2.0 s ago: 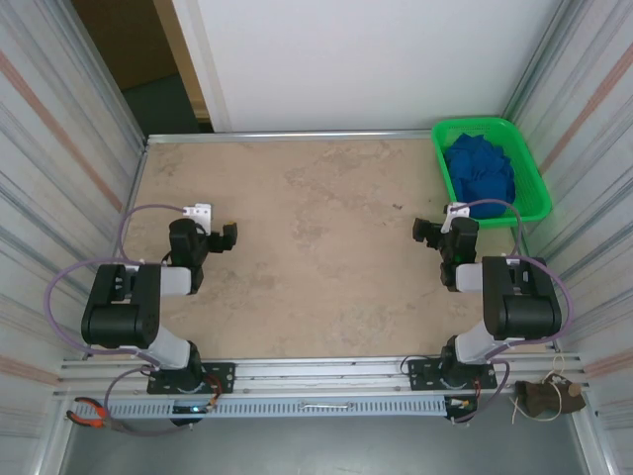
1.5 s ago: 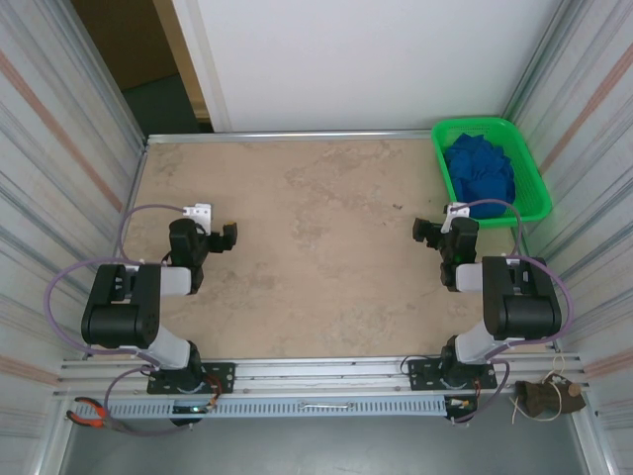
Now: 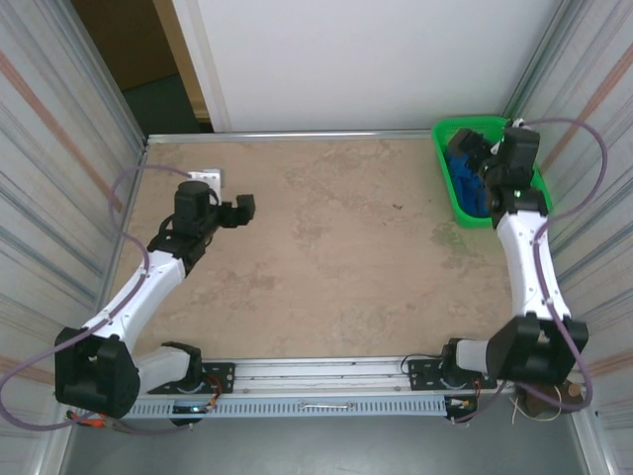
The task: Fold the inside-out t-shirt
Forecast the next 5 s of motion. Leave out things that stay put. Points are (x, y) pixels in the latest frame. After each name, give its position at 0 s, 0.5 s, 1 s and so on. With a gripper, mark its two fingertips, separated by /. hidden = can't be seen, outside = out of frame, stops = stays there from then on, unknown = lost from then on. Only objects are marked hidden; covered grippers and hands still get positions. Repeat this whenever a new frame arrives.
blue t-shirt: (481, 176) (481, 176) (480, 176) (446, 188) (391, 207) (335, 226) (313, 234) (313, 234) (308, 218) (299, 210) (291, 224)
robot's left gripper: (213, 198)/(248, 198) (259, 218)/(289, 220) (265, 227)/(294, 226) (268, 226)/(297, 224) (269, 213)/(298, 212) (247, 211)/(277, 207) (233, 226)/(263, 219) (251, 220)/(275, 215) (278, 211)/(279, 211) (254, 175)/(255, 174) (256, 212)/(272, 208)
robot's right gripper: (462, 139)/(492, 160) (468, 156)/(490, 178) (465, 161)/(482, 180) (479, 151)/(479, 152) (467, 44)/(467, 45) (347, 123)/(366, 131) (340, 197)/(363, 200) (294, 211)/(309, 212) (322, 192)/(322, 192) (372, 193)/(373, 193) (354, 233)/(374, 236)

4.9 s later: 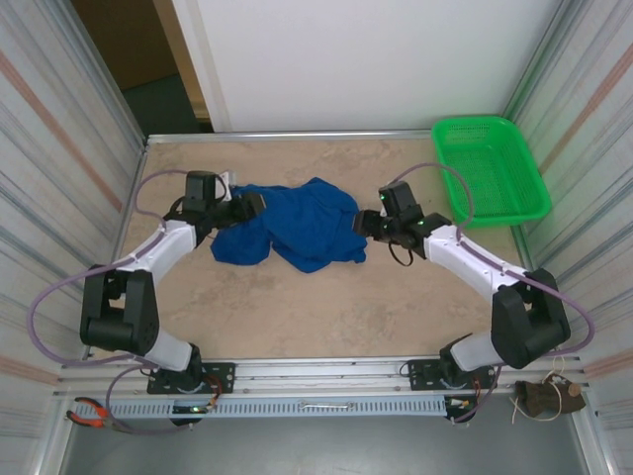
blue t-shirt: (291, 224) (291, 224) (291, 224) (288, 220) (291, 221) (297, 227) (297, 227) (301, 218) (311, 197) (318, 206) (320, 228)
robot's left gripper: (249, 211)/(264, 205) (297, 231)/(318, 241) (316, 238)/(334, 255) (324, 200)/(325, 200) (342, 165)/(342, 165) (284, 179)/(308, 180) (215, 225)/(238, 212) (233, 192)/(233, 191) (184, 102)/(184, 102) (217, 263)/(227, 255) (198, 227)/(218, 213)
robot's right gripper: (359, 224)/(378, 228) (374, 244)/(395, 250) (388, 244)/(409, 252) (375, 246)/(395, 253) (362, 221)/(383, 226) (373, 231)/(395, 238) (357, 244)/(379, 252) (378, 199)/(378, 199) (423, 101)/(423, 101) (398, 268)/(412, 277) (414, 247)/(432, 261)

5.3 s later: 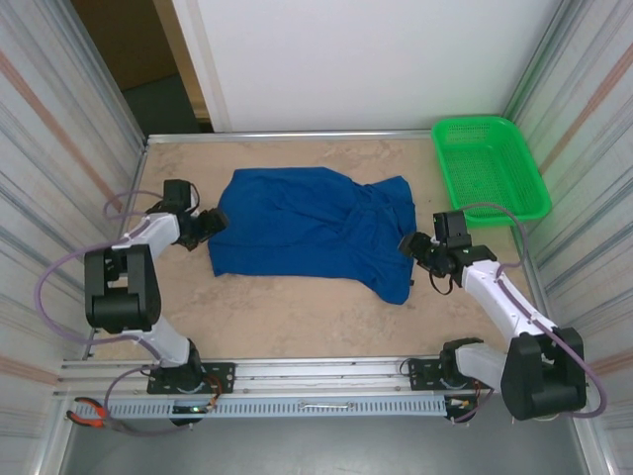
blue t-shirt: (320, 228) (320, 228) (320, 228) (320, 229) (301, 163) (311, 192) (309, 89) (308, 175) (318, 218) (318, 218) (314, 223)
robot's left gripper: (204, 238)/(224, 225) (217, 234)/(218, 233) (211, 233)/(211, 233) (207, 229)/(207, 228) (157, 132)/(158, 132) (184, 129)/(184, 128) (154, 36)/(154, 35) (232, 214)/(232, 214) (226, 262)/(245, 253) (234, 191)/(260, 182) (222, 201)/(243, 188)
robot's right gripper: (405, 247)/(423, 258) (400, 241)/(418, 252) (379, 211)/(398, 219) (391, 210)/(391, 210) (480, 98)/(480, 98) (430, 102)/(431, 102) outside (410, 194)/(410, 194) (429, 243)/(443, 258) (375, 229)/(389, 238) (370, 240)/(383, 251)

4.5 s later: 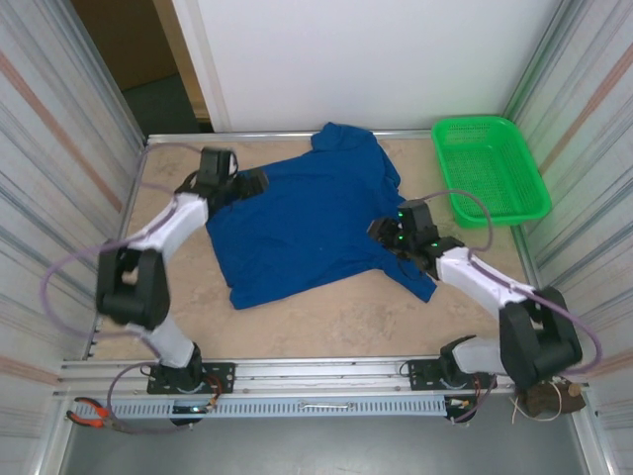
blue t-shirt: (318, 218) (314, 223) (309, 228) (303, 228) (303, 228) (309, 228) (315, 228) stops
robot's left gripper: (234, 190)/(260, 181) (221, 201)/(242, 188) (214, 252)/(229, 231) (236, 221)/(261, 206) (267, 166)/(292, 161) (241, 191)/(264, 180) (235, 209)/(258, 195) (261, 262)/(290, 267) (260, 300)/(284, 300) (273, 304)/(289, 304) (286, 298)/(286, 298)
robot's right gripper: (374, 229)/(388, 238) (371, 240)/(383, 251) (373, 205)/(383, 216) (370, 181)/(383, 191) (331, 228)/(344, 236) (344, 215)/(355, 224) (367, 212)/(379, 222) (373, 248)/(401, 264) (382, 261)/(408, 282) (371, 258)/(395, 280) (352, 269)/(377, 288)

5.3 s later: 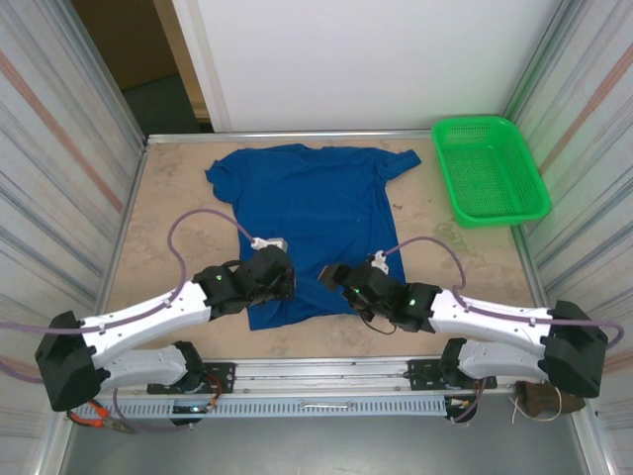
robot's left gripper: (291, 281)/(291, 281) (287, 273)/(287, 273) (285, 273)/(285, 273) (283, 276)/(284, 276) (281, 274)/(282, 274) (279, 275)/(280, 275) (270, 272)/(294, 282) (289, 280)/(316, 300) (298, 270)/(298, 270) (295, 234)/(296, 234) (302, 250)/(302, 251)
robot's right gripper: (325, 277)/(350, 297) (308, 287)/(324, 314) (316, 272)/(326, 300) (317, 265)/(321, 279) (304, 274)/(310, 300) (308, 263)/(308, 265) (308, 257)/(308, 257) (305, 256)/(306, 257) (310, 249)/(312, 251) (324, 270)/(326, 272) (315, 273)/(315, 273)

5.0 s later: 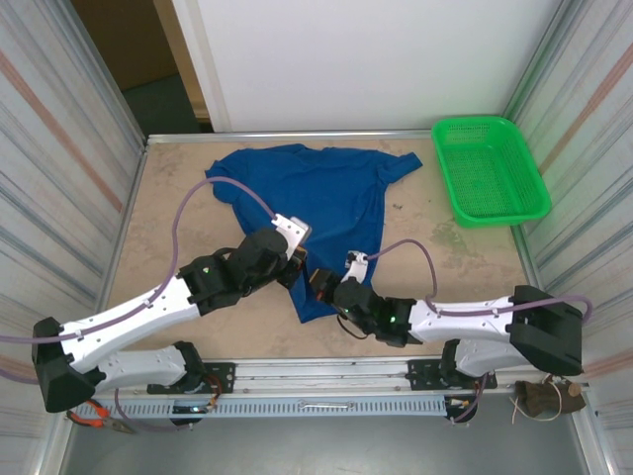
blue t-shirt: (316, 218) (317, 222) (318, 229) (318, 232) (320, 233) (322, 235) (325, 237) (329, 238) stops
robot's left gripper: (302, 250)/(302, 251) (306, 253)/(307, 253) (313, 252)/(313, 253) (330, 250)/(331, 250) (353, 273)/(353, 274) (363, 272)/(364, 272) (378, 278)/(378, 279) (411, 300)/(411, 301) (429, 309)/(429, 310) stops
robot's right gripper: (315, 273)/(315, 273) (306, 260)/(306, 260) (319, 255)/(319, 255) (307, 253)/(307, 253) (327, 249)/(328, 249) (316, 226)/(327, 235) (306, 213)/(321, 226) (315, 207)/(334, 223) (312, 204)/(334, 217) (311, 193)/(339, 208) (328, 214)/(344, 224)

